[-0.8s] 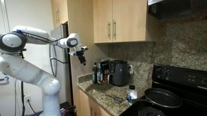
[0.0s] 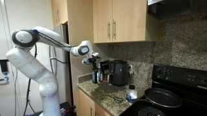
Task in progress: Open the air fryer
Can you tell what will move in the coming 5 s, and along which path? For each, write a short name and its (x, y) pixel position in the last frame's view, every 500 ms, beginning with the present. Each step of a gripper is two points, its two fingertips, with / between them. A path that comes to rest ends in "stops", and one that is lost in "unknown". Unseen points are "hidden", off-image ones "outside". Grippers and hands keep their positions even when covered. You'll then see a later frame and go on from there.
gripper: (97, 72)/(96, 70) (99, 73)/(97, 70) (103, 73)/(101, 70) (105, 75)/(103, 73) (109, 76)/(107, 74) (110, 76)/(108, 74) (109, 77)/(107, 75) (112, 78)/(110, 77) (111, 78)/(110, 78) (108, 78)/(107, 77) (110, 79)/(109, 78)

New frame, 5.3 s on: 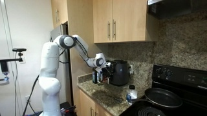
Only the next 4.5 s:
gripper: (110, 79)/(107, 77) (110, 75)/(107, 73) (111, 77)/(108, 74) (112, 77)/(110, 76) (112, 77)/(110, 76) (112, 78)/(110, 78) (112, 81)/(110, 80) (110, 81)/(108, 80) (107, 81)/(106, 81) (107, 81)/(105, 80)

